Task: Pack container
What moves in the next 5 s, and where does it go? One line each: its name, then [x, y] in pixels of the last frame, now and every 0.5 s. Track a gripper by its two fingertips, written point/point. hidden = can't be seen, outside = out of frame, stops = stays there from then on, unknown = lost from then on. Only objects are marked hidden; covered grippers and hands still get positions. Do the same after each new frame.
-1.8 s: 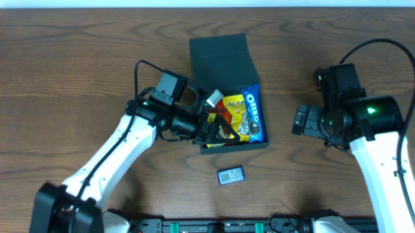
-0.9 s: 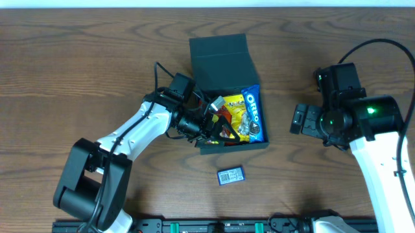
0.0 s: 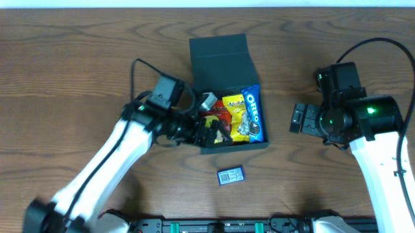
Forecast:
dark green box with hinged lid: [228, 95] [228, 95] [228, 95] [228, 95] [228, 95] [228, 95] [228, 95] [228, 95] [228, 95] [225, 89] [221, 80]
yellow Mentos bottle: [211, 131] [211, 131] [211, 131] [211, 131] [211, 131] [211, 131] [211, 131] [211, 131] [211, 131] [211, 126] [207, 116]
small blue pack with barcode: [231, 175] [231, 175] [231, 175] hidden hidden hidden hidden hidden hidden [241, 166] [239, 164]
robot's left gripper: [212, 138]/[232, 141] [200, 161]/[220, 187] [218, 159]/[230, 188] [225, 160]/[233, 188] [228, 158]/[236, 187] [229, 161]/[235, 185] [228, 161]/[235, 186] [233, 170]/[234, 172] [236, 151]/[247, 178] [237, 144]/[250, 171] [232, 141]/[247, 166]
robot's right gripper: [296, 122]/[334, 131] [296, 118]/[334, 125] [321, 110]/[358, 123] [326, 109]/[362, 124] stops

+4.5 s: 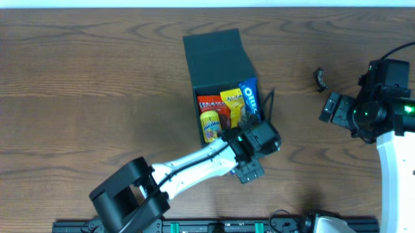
dark green box with hinged lid: [225, 89] [221, 80] stops
yellow Mentos bottle: [211, 126] [207, 116] stops
small blue pack with barcode: [241, 166] [239, 164] [239, 164] [239, 164] [238, 162] [244, 157] [243, 140] [228, 108] [228, 105] [230, 114] [228, 111]
robot's left gripper: [237, 144]/[250, 171] [232, 141]/[247, 166] [230, 146]/[244, 171] [231, 149]/[242, 169] [234, 155]/[239, 164] [237, 155]/[243, 163] [244, 130]/[253, 137] [219, 91]/[230, 89] [220, 102]/[230, 99] [222, 112]/[233, 109] [221, 111]/[240, 106]

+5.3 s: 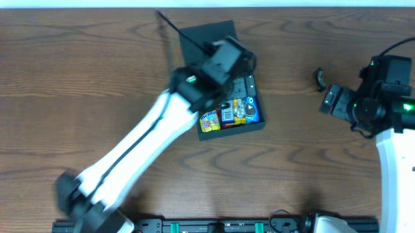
small black wrapped candy bar: [320, 80] hidden [320, 80] [320, 80] [320, 80] [320, 80] [318, 80] [316, 80] [314, 79] [312, 79] [276, 63]
robot's left gripper: [214, 86]/[248, 81] [162, 92]/[203, 94] [157, 97]/[198, 100] [158, 97]/[198, 99] [158, 96]/[199, 98] [162, 95]/[201, 98] [162, 95]/[201, 98] [162, 95]/[201, 98] [162, 95]/[201, 98] [158, 94]/[198, 98] [133, 98]/[173, 97]
robot's right gripper: [325, 100]/[361, 114] [314, 93]/[345, 103] [309, 76]/[337, 83] [303, 80]/[329, 86] [304, 79]/[329, 85] [303, 80]/[329, 86] [308, 79]/[322, 82] [311, 80]/[319, 82] [313, 81]/[317, 81] [313, 83]/[313, 83] [279, 60]/[279, 60]

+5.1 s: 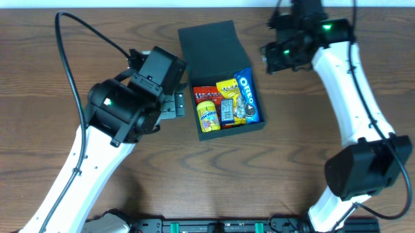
dark green box with hinged lid: [221, 80] [221, 80] [221, 80] [221, 80] [221, 80] [221, 80] [221, 80] [223, 80] [225, 79] [228, 77] [230, 75]
small black wrapped candy bar: [267, 60] [236, 73] [224, 89] [215, 95] [214, 95] [214, 95] [214, 95] [215, 95] [216, 94] stops
robot's left gripper: [129, 99]/[169, 97] [115, 105]/[154, 97] [117, 106]/[156, 98] [118, 102]/[156, 94] [98, 81]/[127, 63] [143, 67]/[158, 49] [171, 67]/[183, 50] [186, 60]/[197, 43] [200, 63]/[210, 45] [209, 43]/[217, 33] [210, 43]/[219, 36]
robot's right gripper: [267, 62]/[267, 62] [238, 76]/[238, 76] [226, 93]/[226, 93] [207, 98]/[233, 95] [231, 81]/[264, 75] [262, 81]/[298, 79] [261, 82]/[297, 81] [261, 82]/[297, 81] [261, 82]/[297, 81] [271, 83]/[307, 84] [312, 80]/[348, 91]

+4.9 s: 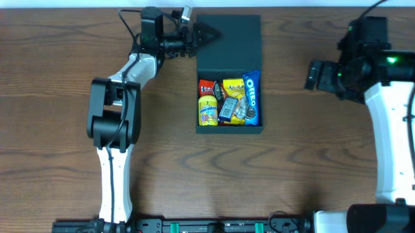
dark green box with hinged lid: [229, 74] [237, 77] [237, 89] [235, 99] [233, 105] [233, 105] [233, 105] [233, 105] [233, 105] [233, 105] [226, 106]
robot's left gripper: [210, 42]/[218, 35] [218, 45]/[234, 48] [213, 58]/[234, 65] [207, 79]/[232, 91] [150, 115]/[184, 129] [167, 118]/[197, 124] [177, 118]/[206, 122] [178, 119]/[206, 122] [169, 117]/[199, 120] [153, 115]/[183, 115] [155, 114]/[184, 114]
robot's right gripper: [308, 81]/[344, 91] [313, 80]/[348, 90] [313, 79]/[349, 89] [309, 78]/[344, 88] [261, 89]/[294, 89] [250, 98]/[283, 95] [253, 97]/[286, 95] [253, 97]/[286, 95] [283, 88]/[317, 93] [279, 94]/[310, 101] [264, 94]/[293, 98]

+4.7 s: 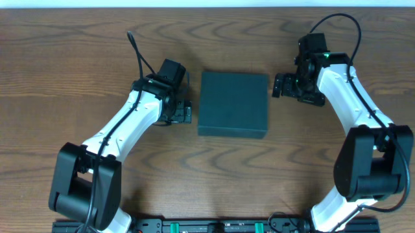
dark green box with hinged lid: [233, 105] [220, 107] stops
robot's left gripper: [154, 115]/[184, 116] [155, 114]/[184, 115] [154, 113]/[183, 114] [141, 101]/[174, 103] [107, 132]/[148, 139] [87, 159]/[130, 166] stops
robot's right gripper: [276, 93]/[306, 100] [256, 95]/[285, 97] [260, 96]/[289, 100] [281, 88]/[315, 91] [296, 136]/[340, 120] [303, 163]/[345, 144] [297, 161]/[338, 145] [282, 164]/[317, 154] [280, 175]/[312, 165] [279, 178]/[311, 167] [279, 178]/[311, 167]

